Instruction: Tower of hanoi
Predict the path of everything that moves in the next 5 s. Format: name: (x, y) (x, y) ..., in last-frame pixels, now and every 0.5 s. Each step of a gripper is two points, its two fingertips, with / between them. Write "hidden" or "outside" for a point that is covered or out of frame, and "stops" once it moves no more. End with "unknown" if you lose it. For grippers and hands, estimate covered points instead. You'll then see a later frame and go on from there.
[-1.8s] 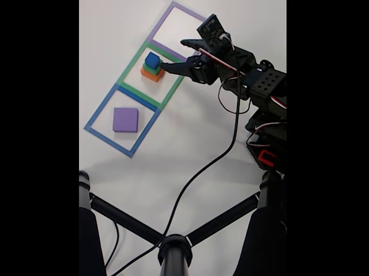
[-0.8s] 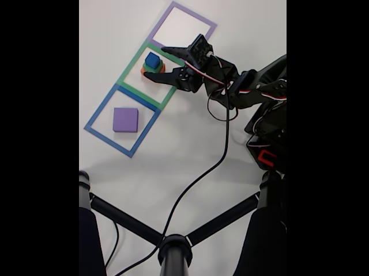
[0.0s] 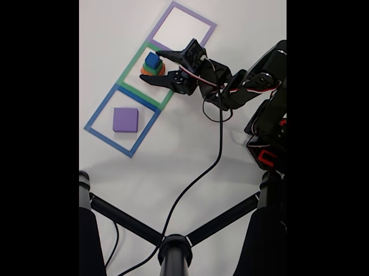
small blue cube: (152, 60) (152, 60) (153, 60) (150, 51) (147, 39) (162, 57) (162, 76) (152, 89) (141, 101) (130, 114) (127, 117)
black robot gripper: (156, 53)/(140, 76) (156, 53)/(143, 71) (156, 53)/(146, 65) (154, 44)/(144, 56) (151, 32)/(141, 45) (164, 48)/(155, 66) (164, 67)/(156, 86) (153, 80)/(147, 98) (141, 93)/(137, 110) (129, 106)/(126, 121) (125, 109)/(122, 128)

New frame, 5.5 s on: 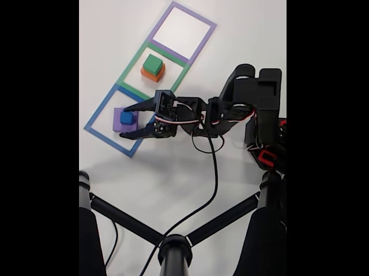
black robot gripper: (123, 110)/(119, 135) (122, 91)/(119, 105) (154, 62)/(151, 72) (194, 42)/(186, 53) (196, 43)/(181, 63) (188, 50)/(166, 79) (179, 54)/(157, 85) (170, 56)/(150, 88) (163, 53)/(144, 84) (160, 53)/(141, 82) (159, 54)/(142, 79)

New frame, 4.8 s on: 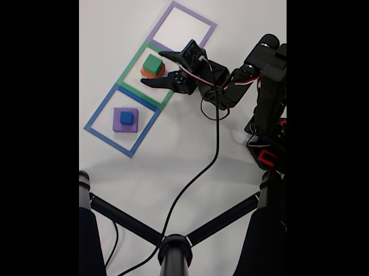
green cube: (153, 64) (153, 65) (152, 65) (152, 61) (161, 44) (189, 24) (224, 10) (212, 23) (197, 31) (190, 33) (187, 33)
black robot gripper: (159, 53)/(141, 81) (158, 56)/(143, 76) (157, 58)/(146, 72) (157, 54)/(145, 69) (166, 37)/(153, 53) (196, 16)/(180, 32) (232, 2)/(213, 18) (220, 18)/(202, 29) (205, 26)/(188, 36) (197, 29)/(182, 38) (194, 29)/(179, 38)

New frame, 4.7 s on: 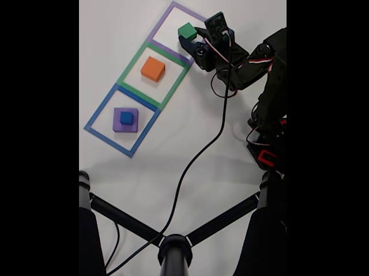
black robot gripper: (194, 28)/(179, 37) (193, 30)/(178, 39) (191, 28)/(174, 40) (192, 33)/(178, 44) (192, 38)/(183, 49) (186, 55)/(181, 65) (175, 74)/(172, 83) (164, 81)/(161, 91) (150, 84)/(143, 107) (138, 90)/(132, 128) (128, 99)/(124, 138)

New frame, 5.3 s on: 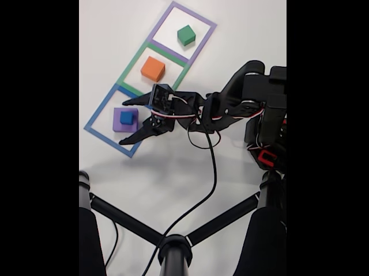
small blue cube: (127, 118) (127, 118) (127, 119) (127, 119) (125, 118) (121, 103) (128, 62) (182, 11) (228, 2) (218, 10) (208, 18)
black robot gripper: (122, 104)/(119, 143) (122, 107)/(119, 145) (124, 110)/(120, 137) (126, 112)/(122, 130) (125, 111)/(121, 126) (121, 95)/(116, 111) (129, 54)/(122, 71) (187, 4)/(173, 21) (236, 1)/(218, 11) (225, 8)/(209, 17) (214, 15)/(200, 23)

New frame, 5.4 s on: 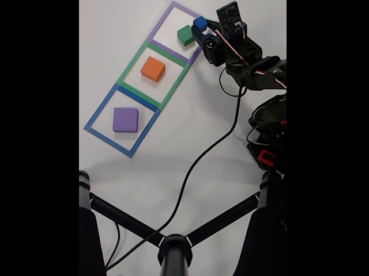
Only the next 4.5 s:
small blue cube: (200, 24) (196, 24) (193, 25) (189, 25) (188, 26) (187, 27) stops
black robot gripper: (205, 20)/(192, 28) (201, 20)/(189, 28) (198, 20)/(185, 28) (194, 20)/(182, 29) (193, 21)/(181, 30) (192, 22)/(180, 31) (191, 23)/(178, 32) (193, 21)/(171, 36) (197, 27)/(180, 39) (202, 35)/(194, 43)

